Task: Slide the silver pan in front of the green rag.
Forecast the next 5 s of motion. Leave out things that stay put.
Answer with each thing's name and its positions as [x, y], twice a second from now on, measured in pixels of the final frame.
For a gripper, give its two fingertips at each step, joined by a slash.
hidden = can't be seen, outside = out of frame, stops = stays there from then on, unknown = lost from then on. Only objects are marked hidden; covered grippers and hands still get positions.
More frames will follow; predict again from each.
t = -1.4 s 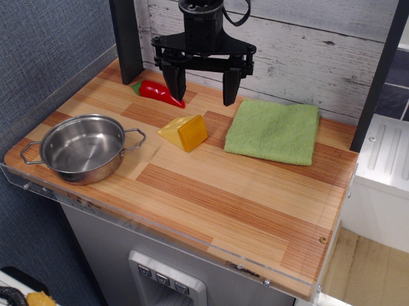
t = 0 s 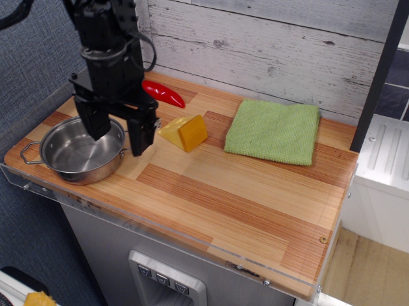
silver pan: [83, 149] [83, 149] [83, 149] [82, 149] [75, 146] [73, 138] [127, 141] [190, 157] [230, 176] [253, 184] [263, 190]
black gripper: [98, 137]/[139, 154] [92, 159]/[126, 174] [95, 168]/[127, 182] [99, 170]/[115, 180] [97, 166]/[108, 172] [99, 157]/[109, 162] [151, 164]/[161, 170] [209, 186]/[219, 192] [248, 207]/[258, 214] [270, 217]/[280, 224] [280, 224]/[294, 235]

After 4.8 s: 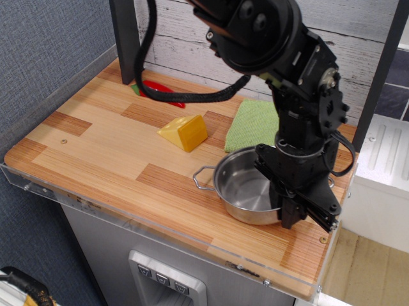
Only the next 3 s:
silver pan: [261, 185] [266, 194] stops
black gripper: [278, 220]/[288, 227] [281, 227]/[303, 248] [274, 217]/[309, 250] [251, 196]/[290, 230] [229, 172]/[272, 204] [230, 156]/[278, 187] [243, 152]/[293, 187]

